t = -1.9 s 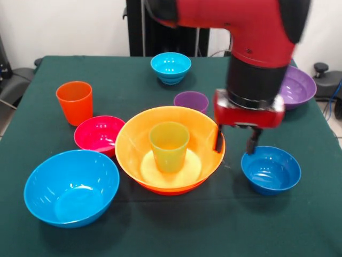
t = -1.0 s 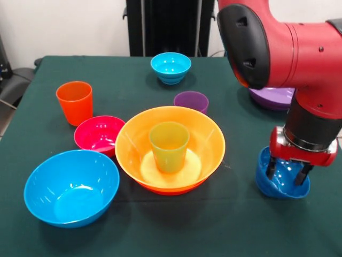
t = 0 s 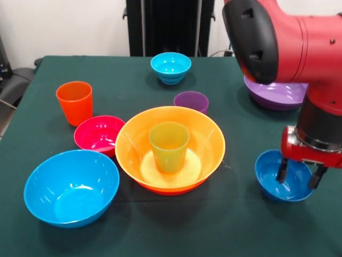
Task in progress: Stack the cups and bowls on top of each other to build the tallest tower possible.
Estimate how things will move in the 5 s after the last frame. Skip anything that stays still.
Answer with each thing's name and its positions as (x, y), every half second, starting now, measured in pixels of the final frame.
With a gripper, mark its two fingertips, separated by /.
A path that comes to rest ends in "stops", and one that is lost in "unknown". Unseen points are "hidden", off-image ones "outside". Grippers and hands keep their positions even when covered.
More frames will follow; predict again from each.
small dark blue bowl: (284, 176) (286, 179) (286, 179) (286, 179) (286, 179) (289, 178) (291, 177) (296, 175) (300, 175) (303, 175) (303, 175)
gripper: (309, 188)/(286, 183) (329, 165)/(303, 160) (335, 158)/(307, 152) (309, 168)/(285, 162) (298, 172)/(276, 166) (309, 173)/(286, 168) (315, 176)/(292, 171) (317, 179)/(295, 174) (321, 178)/(299, 173) (328, 177)/(305, 172) (338, 175)/(314, 170)

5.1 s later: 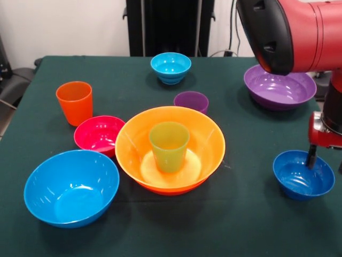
small dark blue bowl: (304, 175) (304, 175) (304, 175) (296, 172) (280, 172) (282, 151) (277, 104) (224, 70) (139, 69) (127, 81) (145, 88)
gripper: (340, 174)/(315, 170) outside/(317, 172) (340, 183)/(315, 179) (324, 189)/(302, 184) (301, 185)/(299, 185) (306, 172)/(306, 172) (319, 116)/(319, 116) (263, 78)/(263, 78) (160, 82)/(160, 82) (150, 94)/(150, 94) (173, 100)/(173, 100)

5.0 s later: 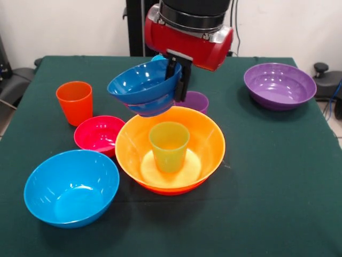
small dark blue bowl: (145, 88) (146, 88) (145, 91) (151, 97) (157, 109) (159, 118) (160, 112) (159, 108) (157, 106) (154, 106) (150, 110)
gripper: (173, 100)/(173, 100) (175, 101)/(175, 101) (173, 103)/(173, 103) (176, 107)/(176, 107) (185, 122)/(185, 122) (186, 132)/(186, 132) (187, 124)/(187, 124) (185, 119)/(185, 119) (184, 119)/(184, 119) (178, 119)/(178, 119) (174, 123)/(174, 123)

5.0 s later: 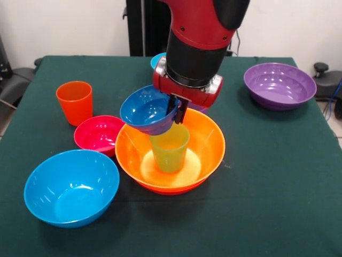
small dark blue bowl: (150, 110) (152, 114) (155, 115) (157, 116) (159, 117) (161, 117) (164, 119) (167, 123) stops
gripper: (174, 122)/(174, 122) (177, 126)/(177, 126) (180, 127)/(180, 127) (182, 128)/(182, 128) (184, 128)/(184, 128) (186, 129)/(186, 129) (189, 130)/(189, 130) (201, 133)/(179, 126) (202, 133)/(180, 126) (205, 126)/(182, 119) (204, 106)/(179, 99)

